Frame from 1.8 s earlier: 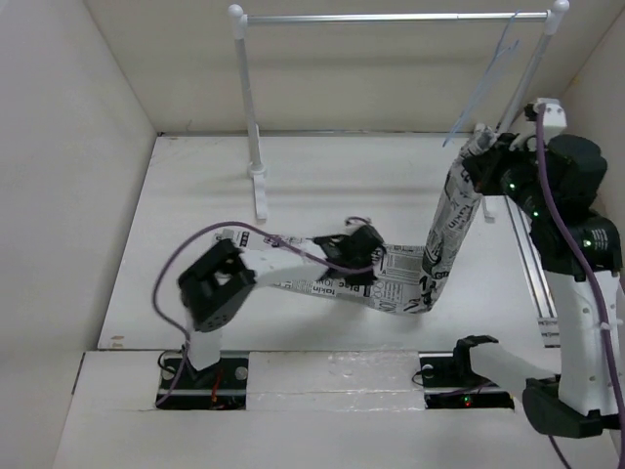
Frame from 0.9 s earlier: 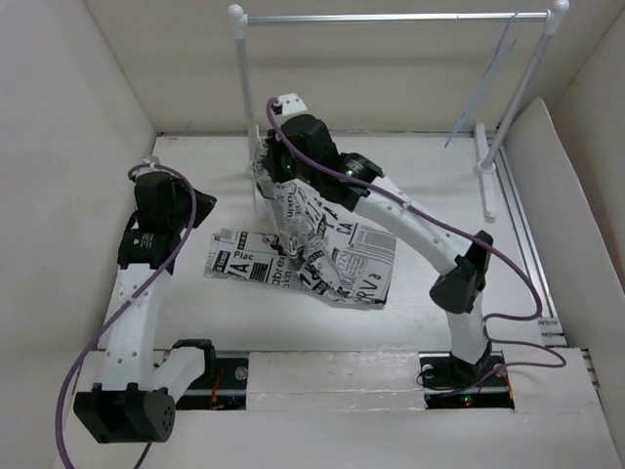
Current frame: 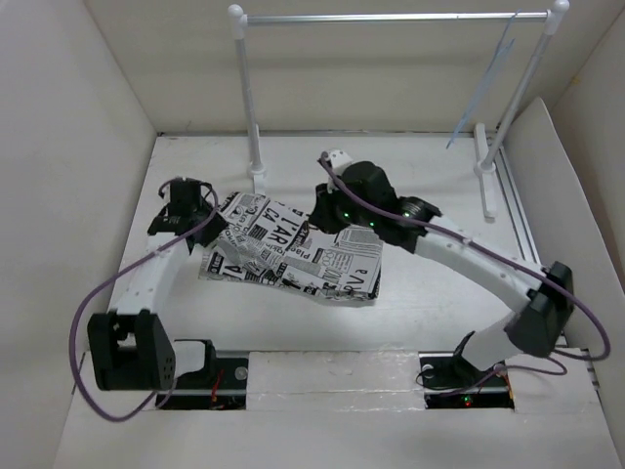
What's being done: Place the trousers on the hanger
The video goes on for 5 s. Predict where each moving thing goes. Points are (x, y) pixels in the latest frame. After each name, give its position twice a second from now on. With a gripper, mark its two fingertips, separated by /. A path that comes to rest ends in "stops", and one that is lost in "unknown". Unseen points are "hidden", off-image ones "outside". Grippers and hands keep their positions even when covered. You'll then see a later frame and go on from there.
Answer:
robot's left gripper: (216, 232)/(224, 225) (205, 238)/(223, 223) (216, 218)/(218, 216) (211, 286)/(213, 283) (187, 244)/(195, 225) (227, 282)/(233, 271) (182, 251)/(188, 238) (262, 156)/(265, 155) (343, 224)/(353, 224) stops
robot's right gripper: (306, 220)/(308, 219) (329, 281)/(348, 268) (368, 288)/(387, 279) (372, 286)/(390, 278) (360, 260)/(360, 260) (370, 276)/(370, 276) (377, 275)/(377, 275) (407, 138)/(407, 138) (490, 87)/(510, 91) (465, 101)/(476, 106) (468, 98)/(468, 98)

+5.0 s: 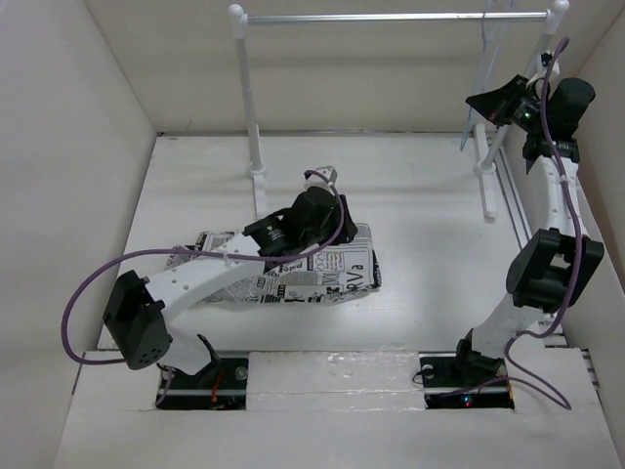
newspaper-print trousers: (285, 264) (285, 264) (285, 264) (285, 264) (285, 264) (285, 264) (296, 263) (307, 261) (340, 256) stops
light blue wire hanger: (483, 70) (451, 119) (422, 166) (415, 187) (395, 227) (381, 256) (376, 258) (372, 259) (345, 259) (336, 260) (334, 251)
robot's left gripper: (343, 229)/(356, 228) (386, 150)/(410, 149) (406, 163)/(427, 162) (402, 163)/(410, 162) (386, 200)/(390, 199) (370, 232)/(373, 231) (365, 236)/(368, 235) (361, 238)/(364, 237) (329, 240)/(332, 239) (321, 239)/(324, 238) (322, 233)/(325, 233)
robot's right gripper: (468, 98)/(468, 98) (460, 130)/(460, 130) (413, 192)/(413, 192) (407, 210)/(407, 210) (406, 236)/(423, 233) (391, 251)/(395, 250) (367, 255)/(377, 253) (371, 256)/(371, 256) (417, 234)/(417, 234) (425, 249)/(425, 249) (422, 249)/(426, 250)

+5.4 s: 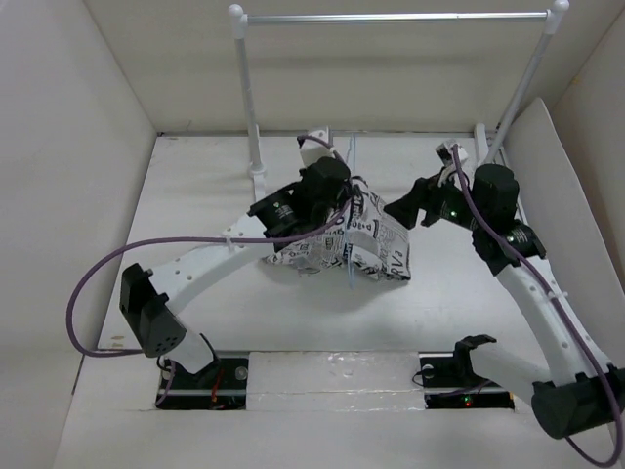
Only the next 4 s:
newspaper-print trousers: (347, 234) (392, 203) (363, 224) (367, 190) (396, 156) (421, 155) (424, 151) (425, 147) (426, 145)
light blue wire hanger: (350, 208) (374, 162) (376, 163) (383, 128) (418, 80) (448, 70) (457, 79) (455, 81) (453, 82)
robot's left gripper: (342, 182)/(346, 182) (365, 137)/(369, 137) (367, 139)/(371, 139) (338, 107)/(382, 101) (299, 132)/(339, 124) (303, 180)/(340, 175) (300, 190)/(338, 183) (303, 179)/(343, 173) (247, 213)/(284, 199)
robot's right gripper: (385, 206)/(402, 197) (345, 203)/(352, 199) (344, 201)/(344, 201) (350, 162)/(350, 162) (391, 101)/(391, 101) (412, 92)/(412, 92) (429, 94)/(436, 106) (482, 102)/(499, 112) (420, 190)/(441, 189)

